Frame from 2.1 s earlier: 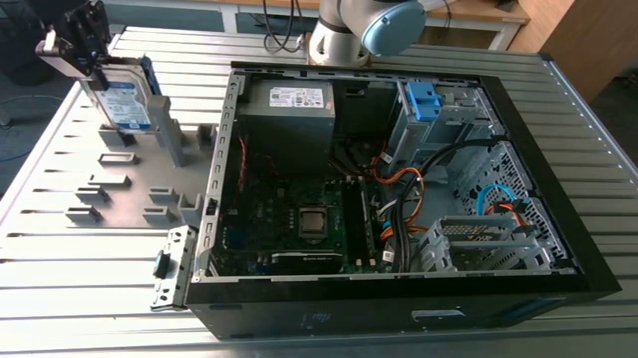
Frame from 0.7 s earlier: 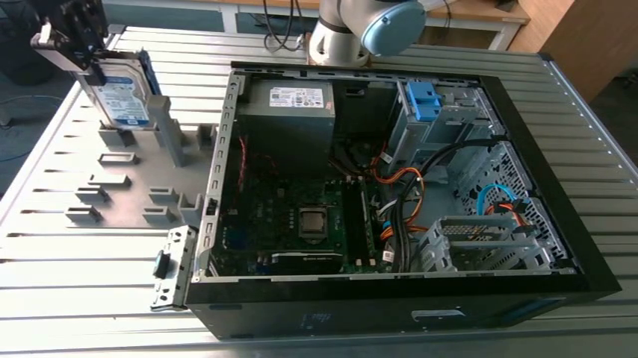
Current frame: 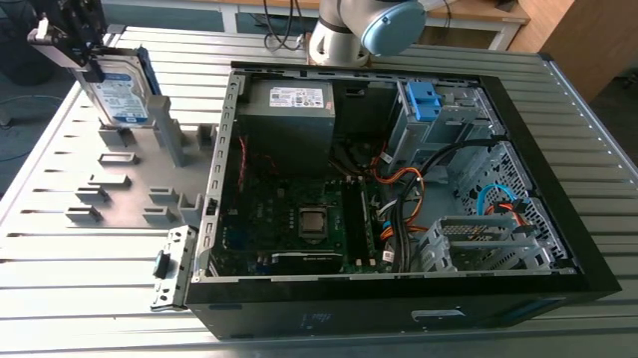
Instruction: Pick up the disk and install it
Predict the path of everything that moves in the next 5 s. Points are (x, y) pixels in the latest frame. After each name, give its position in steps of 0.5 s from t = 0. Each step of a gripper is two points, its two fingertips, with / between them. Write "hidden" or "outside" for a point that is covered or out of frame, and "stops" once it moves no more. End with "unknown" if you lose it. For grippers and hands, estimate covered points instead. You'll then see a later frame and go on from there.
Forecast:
hard disk in blue caddy: (123, 88) (121, 87) (120, 85) (120, 84) (119, 82) (118, 80) (117, 78) (115, 75) (114, 73) (112, 70) (111, 66)
gripper: (104, 69)/(97, 80) (103, 67)/(95, 78) (102, 65)/(94, 76) (101, 64)/(93, 75) (100, 62)/(93, 73) (99, 60)/(91, 71) (98, 58)/(90, 69) (96, 54)/(89, 66) (95, 52)/(87, 63) (93, 48)/(85, 59) (92, 45)/(83, 56)

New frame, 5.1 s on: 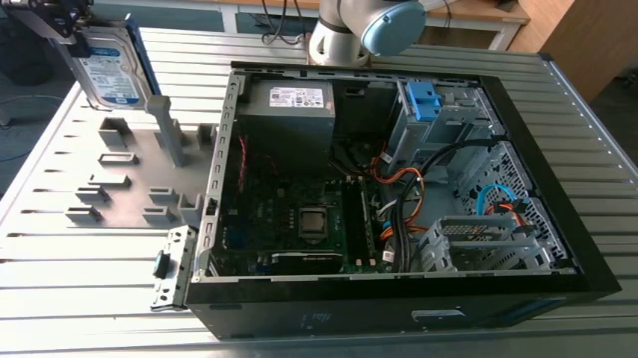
hard disk in blue caddy: (111, 66) (109, 63) (108, 61) (107, 58) (106, 56) (105, 53) (104, 51) (102, 48) (101, 46) (100, 44) (99, 41)
gripper: (91, 45)/(83, 56) (90, 41)/(81, 52) (88, 38)/(80, 49) (87, 36)/(78, 47) (85, 33)/(77, 44) (84, 30)/(75, 41) (82, 27)/(73, 38) (81, 24)/(72, 35) (80, 22)/(71, 33) (78, 19)/(69, 30) (77, 17)/(68, 27)

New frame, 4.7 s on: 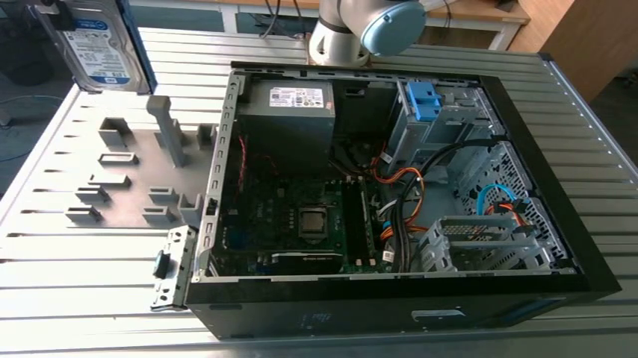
hard disk in blue caddy: (100, 43) (98, 40) (97, 38) (96, 36) (95, 34) (94, 32) (94, 30) (92, 29) (91, 27) stops
gripper: (78, 18)/(69, 29) (77, 16)/(67, 26) (75, 13)/(66, 24) (74, 10)/(64, 21) (72, 7)/(62, 17) (70, 3)/(61, 14) (69, 0)/(59, 11) outside/(57, 8) outside/(55, 5) outside/(53, 1) outside

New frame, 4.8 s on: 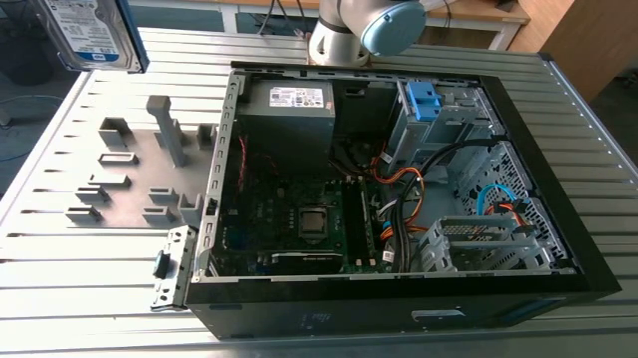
hard disk in blue caddy: (90, 24) (89, 22) (88, 20) (87, 19) (86, 17) (86, 16) (85, 15) stops

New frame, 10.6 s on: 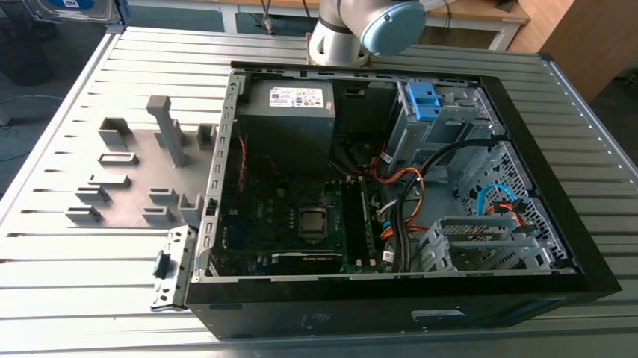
hard disk in blue caddy: (75, 4) (74, 4) (74, 3) (74, 2) (76, 2) (81, 2) (86, 2) (92, 2) (101, 2) (109, 2) (118, 2)

